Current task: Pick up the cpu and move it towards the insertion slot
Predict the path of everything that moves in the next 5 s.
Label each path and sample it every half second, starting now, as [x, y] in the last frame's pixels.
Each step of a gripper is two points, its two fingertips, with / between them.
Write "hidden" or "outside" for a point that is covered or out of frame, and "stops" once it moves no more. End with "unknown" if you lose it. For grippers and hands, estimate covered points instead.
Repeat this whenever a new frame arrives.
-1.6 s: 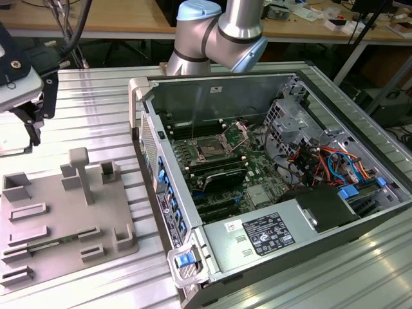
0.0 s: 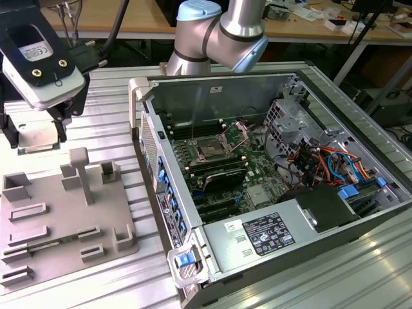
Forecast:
square silver CPU chip: [37, 137] [47, 136] [58, 134] [69, 133] [81, 131] [104, 128] [104, 125] [107, 122] [115, 120] [126, 119] [133, 118]
gripper: [64, 145]/[25, 152] [72, 144]/[34, 151] [80, 143]/[43, 149] [90, 141]/[54, 148] [99, 140]/[64, 146] [122, 136]/[89, 142] [122, 134]/[90, 140] [123, 129]/[91, 135] [132, 127]/[101, 132] [140, 126]/[109, 131] [148, 125]/[118, 130]

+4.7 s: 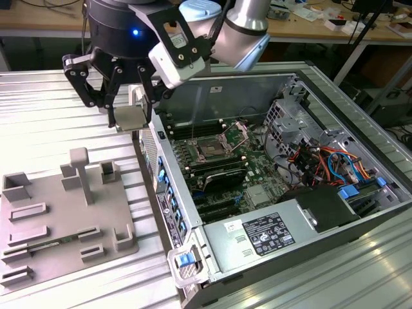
square silver CPU chip: [130, 118] [136, 118] [144, 116] [154, 115] [165, 114] [171, 113] [178, 113] [185, 112] [190, 111] [195, 110] [200, 108]
gripper: [143, 125]/[113, 130] [150, 124]/[120, 129] [156, 124]/[128, 128] [165, 122]/[137, 127] [178, 121]/[151, 125] [186, 119]/[159, 124] [190, 119]/[164, 123] [195, 118]/[169, 122] [198, 117]/[173, 121] [204, 115]/[180, 119] [209, 115]/[184, 118]

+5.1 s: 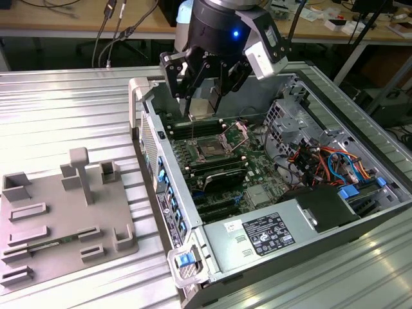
square silver CPU chip: [201, 108] [206, 107] [211, 105] [216, 103] [221, 101] [226, 99] [229, 98] [232, 97] [234, 94] [237, 91] [238, 87]
gripper: [209, 114]/[185, 118] [214, 112]/[190, 116] [219, 109]/[196, 113] [226, 105]/[204, 109] [229, 104]/[207, 108] [231, 103]/[210, 107] [234, 103]/[213, 106] [237, 102]/[217, 105] [241, 99]/[221, 102] [244, 96]/[224, 99] [243, 92]/[224, 94]

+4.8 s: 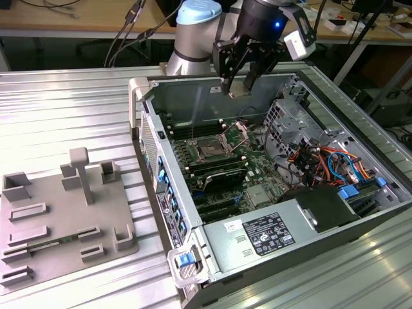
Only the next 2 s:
square silver CPU chip: [239, 89] [237, 85] [237, 83] [236, 83] [233, 83]
gripper: [244, 94]/[225, 96] [242, 90]/[223, 92] [242, 87]/[223, 89] [242, 87]/[223, 89] [237, 87]/[218, 89]

